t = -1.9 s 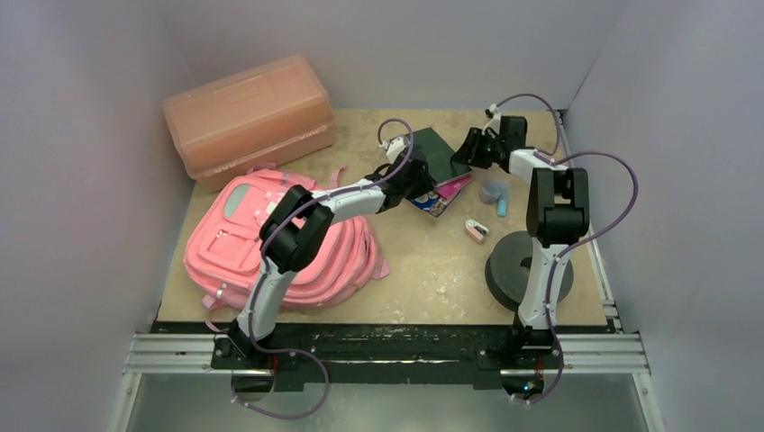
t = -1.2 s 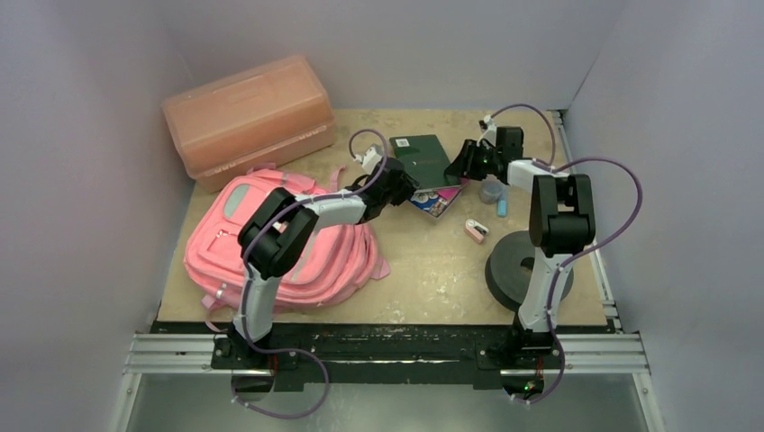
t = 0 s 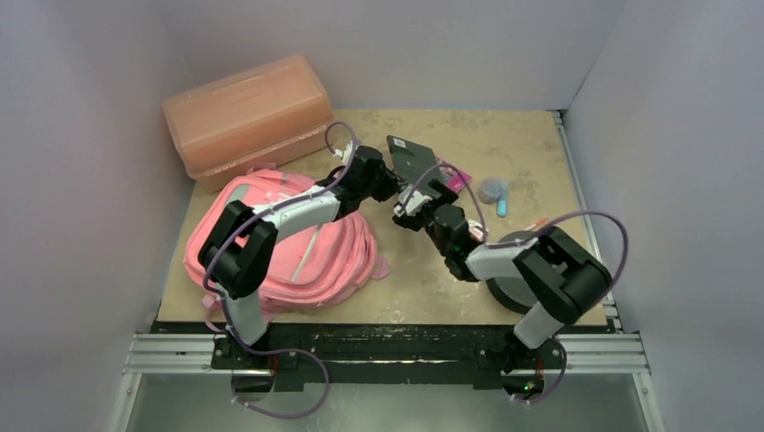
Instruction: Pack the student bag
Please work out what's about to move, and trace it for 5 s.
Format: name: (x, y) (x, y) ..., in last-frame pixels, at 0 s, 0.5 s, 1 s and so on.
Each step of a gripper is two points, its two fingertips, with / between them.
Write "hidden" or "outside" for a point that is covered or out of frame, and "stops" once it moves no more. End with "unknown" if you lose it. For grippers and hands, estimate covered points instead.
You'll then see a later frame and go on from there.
dark green book with yellow cover art: (418, 168) (418, 172) (434, 158) (438, 152) (421, 170) (431, 201) (429, 233) (394, 246) (361, 242) (327, 233) hidden
robot's left gripper: (403, 185)/(405, 183) (403, 188)/(404, 186) (390, 192)/(413, 172) (346, 202)/(379, 201) (348, 248)/(374, 266) (344, 254)/(354, 264) (334, 229)/(335, 230) (312, 205)/(313, 206) (311, 203)/(312, 204) (308, 196)/(310, 197) (312, 193)/(313, 194)
robot's right gripper: (409, 203)/(433, 180) (419, 188)/(429, 181) (426, 181)/(428, 179) (446, 162)/(449, 162) (434, 175)/(436, 175) (440, 196)/(442, 196) (454, 232)/(456, 232) (423, 243)/(424, 244) (380, 240)/(381, 242) (329, 220)/(330, 222) (301, 229)/(303, 230)

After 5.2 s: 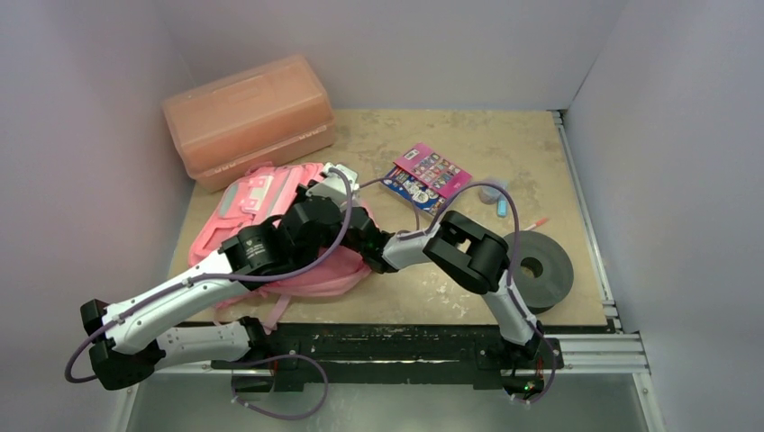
thin pink and orange book: (432, 171) (432, 171) (432, 171) (432, 171) (432, 171) (433, 171) (433, 171) (436, 168) (433, 163) (430, 166) (411, 169)
robot's left gripper: (308, 194)/(310, 195) (305, 195)/(307, 195) (306, 196)/(308, 197) (308, 197)/(310, 198) (307, 196)/(308, 197) (313, 213)/(315, 213) (331, 250)/(333, 251) (330, 251)/(331, 252) (325, 251)/(342, 259) (315, 233)/(350, 228) (363, 215)/(379, 193)
robot's right gripper: (294, 226)/(296, 227) (289, 218)/(301, 226) (297, 222)/(319, 230) (347, 220)/(377, 213) (429, 197)/(460, 184) (429, 188)/(450, 170) (433, 188)/(445, 173) (439, 183)/(441, 181) (439, 173)/(439, 173) (436, 184)/(437, 183) (427, 189)/(428, 189)

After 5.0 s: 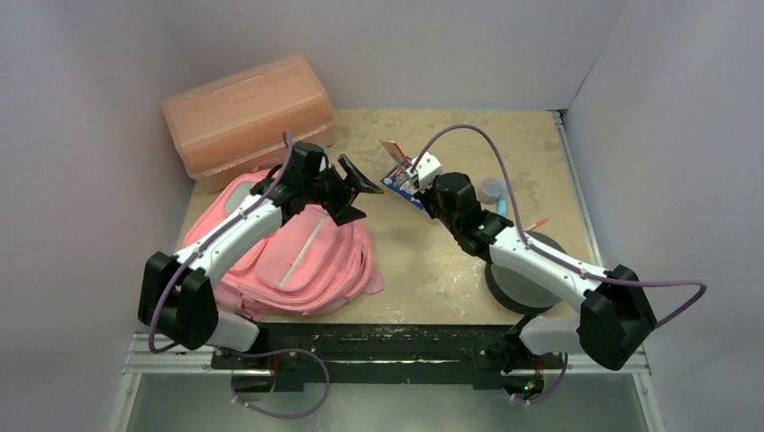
thin pink and orange book: (409, 169) (396, 183) (383, 196) (362, 201) (366, 219) (378, 222) (398, 213) (419, 205) (431, 203) (405, 227) (364, 245)
robot's left gripper: (365, 214)/(381, 192) (364, 205)/(380, 180) (359, 199)/(365, 193) (346, 195)/(347, 194) (347, 210)/(348, 209) (339, 227)/(352, 204) (327, 238)/(356, 239) (342, 259)/(365, 276) (340, 257)/(343, 259) (313, 212)/(315, 212) (299, 194)/(300, 194)
robot's right gripper: (426, 189)/(426, 189) (401, 207)/(401, 207) (393, 215)/(393, 215) (376, 233)/(395, 211) (380, 246)/(397, 224) (397, 229)/(397, 228) (445, 203)/(446, 203) (441, 207)/(442, 206) (443, 215)/(444, 215) (415, 239)/(416, 239) (381, 255)/(382, 255)

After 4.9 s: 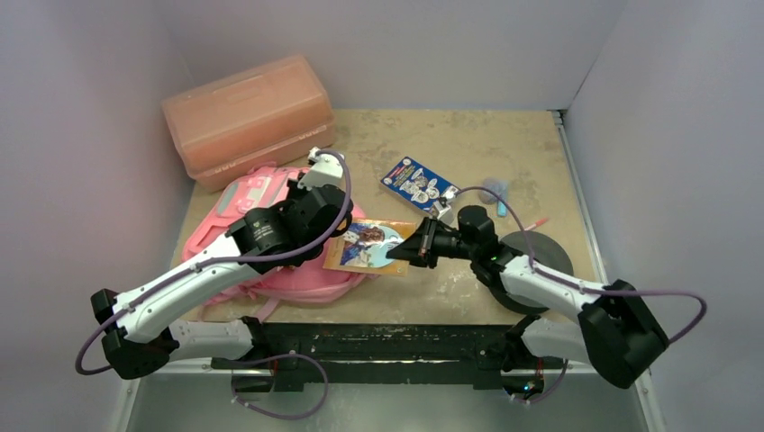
thin pink and orange book: (370, 247) (318, 232) hidden hidden hidden hidden hidden hidden hidden hidden hidden
robot's left gripper: (299, 194)/(300, 195) (297, 193)/(298, 193) (296, 193)/(298, 193) (296, 195)/(298, 196) (297, 196)/(299, 197) (302, 197)/(303, 198) (317, 218)/(319, 219) (330, 239)/(352, 250) (419, 225)/(442, 225) (411, 225)/(430, 210) (408, 217)/(419, 203)
robot's right gripper: (387, 255)/(387, 256) (319, 232)/(320, 232) (286, 225)/(287, 226) (273, 228)/(286, 236) (283, 238)/(309, 243) (337, 246)/(367, 236) (427, 190)/(458, 194) (441, 173)/(466, 183) (442, 179)/(466, 188) (439, 182)/(461, 190) (438, 187)/(452, 192)

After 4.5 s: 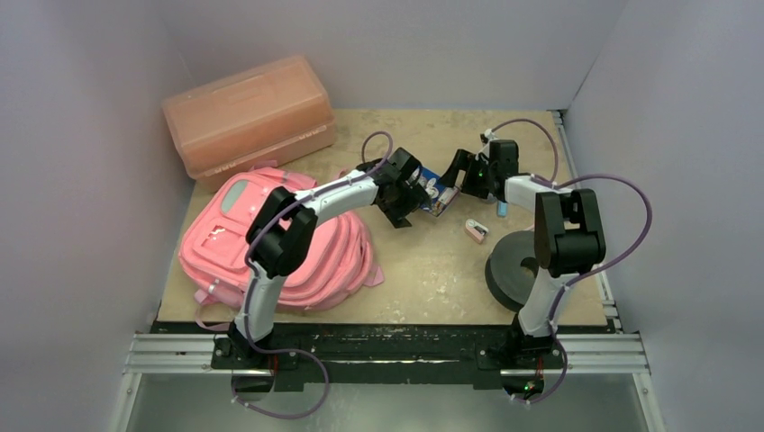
blue paperback book: (420, 187) (416, 186) (412, 184) (409, 184) (410, 188) (414, 188) (415, 180) (441, 162) (463, 159) (455, 179) (398, 220)
robot's left gripper: (411, 224)/(429, 209) (409, 215)/(419, 202) (407, 199)/(409, 198) (398, 193)/(400, 191) (403, 199)/(404, 198) (407, 203)/(408, 201) (402, 217)/(406, 211) (348, 223)/(373, 225) (337, 260)/(357, 276) (334, 252)/(335, 253) (302, 213)/(303, 213)
robot's right gripper: (439, 182)/(461, 190) (438, 187)/(451, 192) (439, 187)/(450, 190) (433, 176)/(453, 186) (422, 190)/(434, 208) (414, 196)/(420, 209) (423, 194)/(426, 198) (445, 176)/(452, 177) (469, 177)/(478, 176) (463, 193)/(472, 191) (417, 232)/(421, 231)

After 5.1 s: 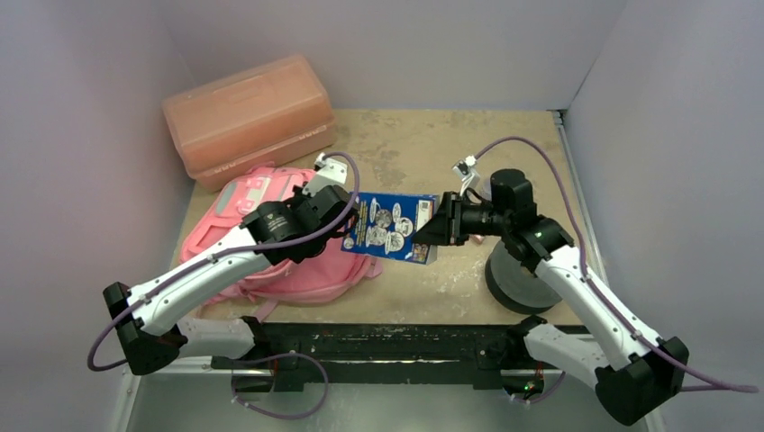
blue paperback book: (389, 227) (347, 236) (307, 230) hidden hidden hidden hidden hidden hidden hidden hidden
robot's left gripper: (299, 211)/(301, 211) (287, 201)/(289, 202) (283, 199)/(285, 200) (283, 198)/(285, 199) (280, 199)/(282, 200) (282, 200)/(284, 201) (283, 200)/(285, 201) (283, 200)/(285, 201) (283, 201)/(285, 201) (295, 208)/(297, 208) (295, 209)/(297, 209)
robot's right gripper: (413, 237)/(416, 237) (370, 248)/(372, 252) (315, 229)/(318, 233) (275, 233)/(279, 236) (271, 226)/(290, 235) (283, 233)/(301, 235) (278, 230)/(284, 231) (275, 233)/(300, 235) (297, 227)/(322, 223) (346, 209)/(366, 205) (330, 189)/(341, 179)

